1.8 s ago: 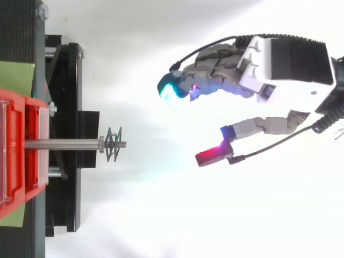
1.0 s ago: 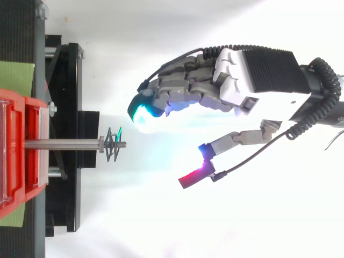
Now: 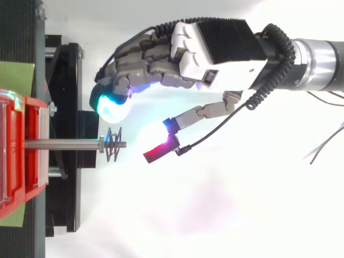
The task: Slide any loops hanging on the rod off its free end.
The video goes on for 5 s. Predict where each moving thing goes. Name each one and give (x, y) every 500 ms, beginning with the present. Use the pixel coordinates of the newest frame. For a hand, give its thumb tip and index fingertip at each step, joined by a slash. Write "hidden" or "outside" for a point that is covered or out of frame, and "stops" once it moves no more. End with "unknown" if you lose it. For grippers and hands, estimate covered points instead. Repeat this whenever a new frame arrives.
black rectangular loop: (110, 145) (110, 144) (111, 144) (111, 144) (111, 144) (110, 146) (109, 148) (109, 147) (111, 147) (119, 146) (127, 146)
black rectangular loop: (113, 145) (113, 144) (113, 144) (113, 144) (114, 144) (114, 146) (114, 148) (113, 147) (115, 146) (123, 145) (131, 145)
black rectangular loop: (118, 144) (118, 144) (118, 144) (118, 144) (118, 144) (118, 144) (119, 143) (120, 140) (122, 138) (129, 135) (137, 133)
robot hand with glowing fingertips: (143, 151)/(104, 116) (140, 146)/(98, 115) (137, 142)/(93, 113) (134, 142)/(91, 112) (134, 155)/(89, 125) (132, 163)/(90, 137) (128, 160)/(96, 143) (127, 155)/(99, 144) (129, 151)/(102, 141) (136, 148)/(110, 139) (143, 146)/(118, 137)

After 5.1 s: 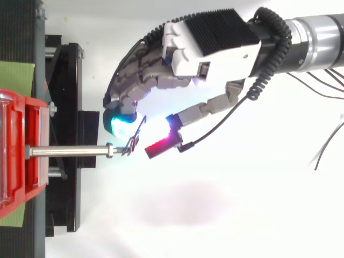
black rectangular loop: (128, 146) (150, 115) (162, 101) (162, 90) (168, 89) (173, 88) (176, 88) (167, 87) (163, 86) (163, 89) (166, 93)
black rectangular loop: (133, 145) (157, 114) (168, 100) (168, 87) (173, 87) (177, 87) (180, 87) (176, 89) (175, 89) (174, 88) (176, 85)
black rectangular loop: (138, 132) (164, 104) (176, 91) (179, 77) (182, 80) (185, 83) (187, 86) (185, 88) (184, 88) (184, 88) (188, 90)
robot hand with glowing fingertips: (145, 146)/(119, 137) (170, 124)/(147, 111) (181, 115)/(159, 103) (182, 105)/(164, 97) (186, 107)/(167, 98) (190, 110)/(171, 99) (192, 110)/(173, 99) (190, 108)/(173, 99) (188, 105)/(173, 97) (188, 104)/(172, 96) (183, 95)/(173, 95)

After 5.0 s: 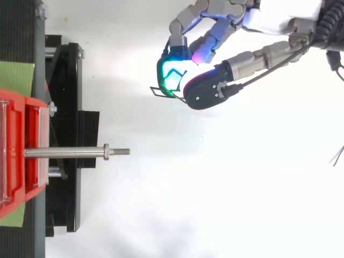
black rectangular loop: (166, 93) (171, 93) (172, 94) (172, 96) (175, 98) (169, 121) (168, 126) stops
black rectangular loop: (176, 85) (181, 88) (182, 89) (183, 92) (184, 95) (187, 121) (199, 129) (202, 130) stops
black rectangular loop: (188, 90) (195, 94) (195, 92) (194, 94) (195, 94) (195, 93) (196, 93) (198, 95) stops
robot hand with glowing fingertips: (183, 95)/(173, 95) (182, 88)/(175, 95) (182, 90)/(176, 95) (183, 98)/(177, 98) (184, 99)/(180, 98) (183, 98)/(180, 98) (182, 96)/(180, 98) (181, 92)/(178, 100) stops

